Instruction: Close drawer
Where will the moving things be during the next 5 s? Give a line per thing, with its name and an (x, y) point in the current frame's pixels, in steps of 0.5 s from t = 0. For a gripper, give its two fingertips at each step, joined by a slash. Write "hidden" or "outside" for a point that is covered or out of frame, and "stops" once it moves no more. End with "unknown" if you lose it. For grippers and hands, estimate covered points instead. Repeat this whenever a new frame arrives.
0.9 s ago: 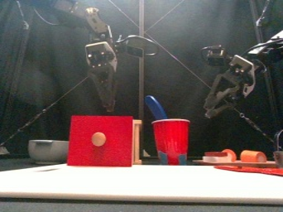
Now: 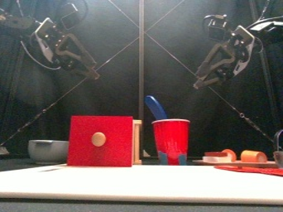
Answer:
red drawer with wooden knob: (101, 141) (101, 141) (101, 141) (101, 141) (101, 141) (101, 141) (101, 141) (101, 141) (104, 141) (107, 141) (110, 142)
robot's left gripper: (98, 74)/(94, 62) (93, 78)/(88, 67) (99, 73)/(100, 61) (109, 77)/(112, 73) (122, 102)/(125, 101) (123, 122)/(124, 122) (120, 132)/(120, 132) (122, 132)/(121, 133) stops
robot's right gripper: (199, 68)/(197, 82) (200, 73)/(197, 86) (198, 59)/(195, 74) (203, 59)/(203, 59) (171, 62)/(171, 62) (128, 104)/(128, 104) (99, 125)/(99, 126) (92, 125)/(92, 126) (99, 140)/(99, 140) (105, 141)/(105, 141) (110, 140)/(110, 140)

